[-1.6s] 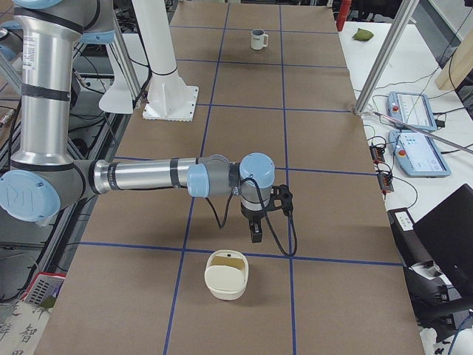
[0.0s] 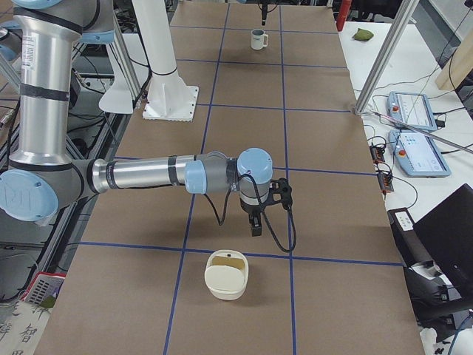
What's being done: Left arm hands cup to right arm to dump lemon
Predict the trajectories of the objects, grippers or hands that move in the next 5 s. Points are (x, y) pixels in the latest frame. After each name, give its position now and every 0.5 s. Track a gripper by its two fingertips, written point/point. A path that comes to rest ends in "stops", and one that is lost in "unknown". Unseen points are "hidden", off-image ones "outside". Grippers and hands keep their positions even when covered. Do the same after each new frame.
white mug: (259, 39) (259, 39) (259, 39) (258, 38) (257, 35) (260, 39) (264, 44) (268, 49) (275, 58) (281, 66) (283, 67)
robot's left gripper: (262, 24)/(261, 30) (260, 29)/(258, 35) (259, 34)/(256, 39) (258, 38)/(257, 40) (256, 37)/(256, 37) (262, 30)/(262, 31) (266, 38)/(267, 38) (264, 48)/(264, 49) (269, 56)/(269, 56) (276, 64)/(276, 64) (279, 64)/(279, 65)
robot's right gripper: (251, 205)/(255, 230) (250, 204)/(254, 229) (250, 203)/(254, 228) (250, 203)/(254, 228) (249, 203)/(253, 228) (251, 196)/(256, 221) (265, 177)/(275, 200) (285, 150)/(296, 169) (286, 122)/(295, 138) (276, 103)/(285, 115) (263, 91)/(271, 102)

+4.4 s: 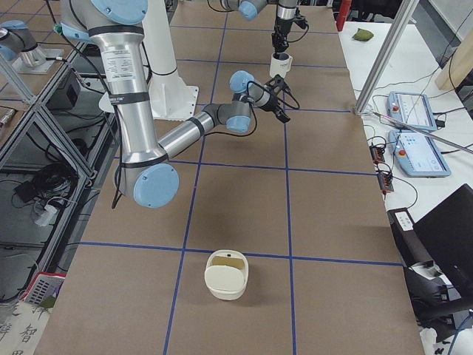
white mug: (280, 66) (282, 67) (284, 67) (281, 71) (277, 74) (273, 76) (270, 77) (267, 78) (265, 79) stops
robot's left gripper: (275, 62)/(275, 63) (278, 65)/(279, 65) (279, 64)/(279, 64) (275, 67)/(275, 67) (269, 71)/(270, 71) (267, 72)/(268, 72) (264, 73)/(265, 73) (261, 74)/(262, 74) (259, 75)/(259, 75) (257, 76)/(258, 76) (256, 77)/(256, 77)
robot's right gripper: (279, 107)/(289, 121) (266, 93)/(274, 104) (257, 86)/(265, 97) (256, 81)/(263, 92) (258, 75)/(265, 86) (260, 76)/(266, 87) stops

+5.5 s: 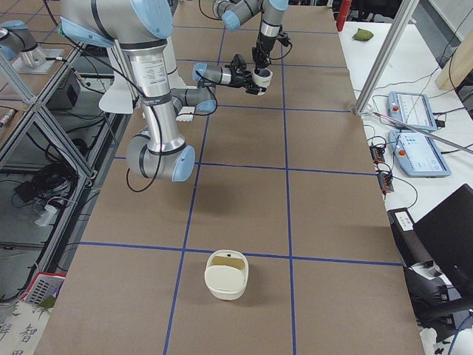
white mug: (262, 81) (262, 81) (263, 81) (263, 81) (264, 101) (262, 124) (254, 154) (253, 174) (250, 199) (243, 219) (234, 230)
yellow-green lemon: hidden hidden hidden hidden hidden hidden (251, 165) (252, 178) (247, 202) (239, 220) (231, 228)
robot's left gripper: (255, 77)/(255, 78) (255, 76)/(256, 78) (255, 65)/(263, 73) (260, 52)/(270, 60) (263, 49)/(273, 56) (264, 49)/(274, 56) (263, 51)/(273, 59) (261, 54)/(271, 62) stops
robot's right gripper: (260, 80)/(266, 90) (261, 80)/(266, 90) (261, 80)/(266, 90) (263, 80)/(268, 92) (265, 98)/(269, 112) (262, 126)/(266, 141) (255, 149)/(260, 166) (255, 171)/(259, 190) (255, 192)/(258, 214) (244, 210)/(245, 234) (238, 216)/(237, 240)

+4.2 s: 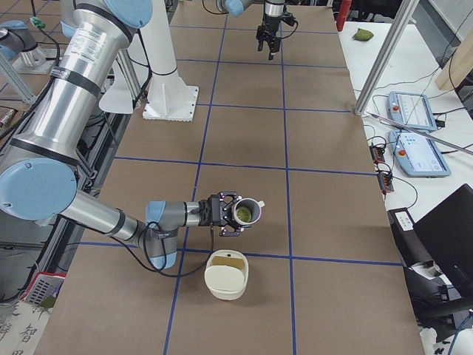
white mug: (248, 212) (238, 224) (233, 231) (231, 234) (229, 237) (231, 237) (230, 238) (227, 242) (225, 245) stops
yellow-green lemon: (244, 214) (235, 224) hidden hidden hidden hidden hidden hidden hidden hidden hidden
robot's right gripper: (250, 202)/(252, 224) (241, 213)/(241, 238) (235, 220)/(233, 243) (234, 221)/(231, 242) (235, 223)/(231, 241) (237, 227)/(232, 240) (239, 228)/(234, 237) (236, 232)/(231, 237) (232, 239)/(227, 241) (231, 241)/(225, 239) (229, 239)/(223, 235)

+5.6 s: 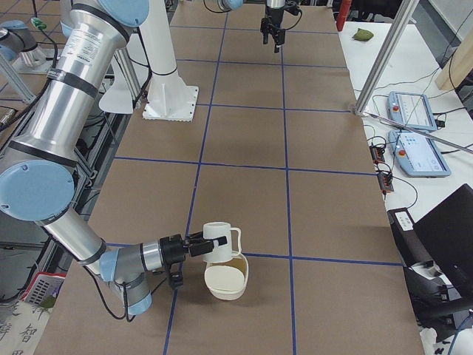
white mug: (220, 243) (223, 241) (225, 239) (227, 238) (228, 238) (229, 238) (232, 228) (243, 202) (256, 172) (275, 146) (286, 125)
robot's right gripper: (228, 239)/(223, 233) (230, 236)/(225, 230) (232, 235)/(227, 230) (234, 231)/(230, 235) (235, 227)/(233, 239) (234, 224)/(233, 242) (237, 214)/(237, 236) (239, 197)/(241, 221) (257, 163)/(260, 186) (277, 139)/(282, 159) (292, 114)/(297, 130)

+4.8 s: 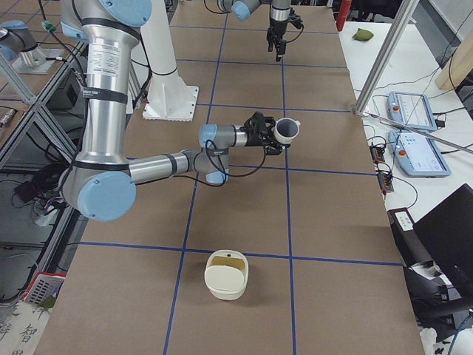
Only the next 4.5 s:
white mug: (286, 131) (286, 117) (287, 103) (283, 96) (278, 91) (276, 87) (274, 84) (273, 81) stops
robot's left gripper: (270, 57)/(277, 66) (271, 57)/(279, 65) (275, 59)/(283, 67) (275, 59)/(283, 68) (274, 65)/(282, 72) (272, 65)/(279, 73) (269, 63)/(274, 72) (266, 66)/(271, 74) (265, 69)/(269, 75) (265, 70)/(268, 76)
robot's right gripper: (288, 123)/(293, 140) (293, 103)/(298, 118) (286, 99)/(291, 111) (279, 95)/(284, 105) (277, 90)/(282, 101) (274, 87)/(278, 97) (273, 82)/(277, 92) (273, 80)/(277, 90) stops

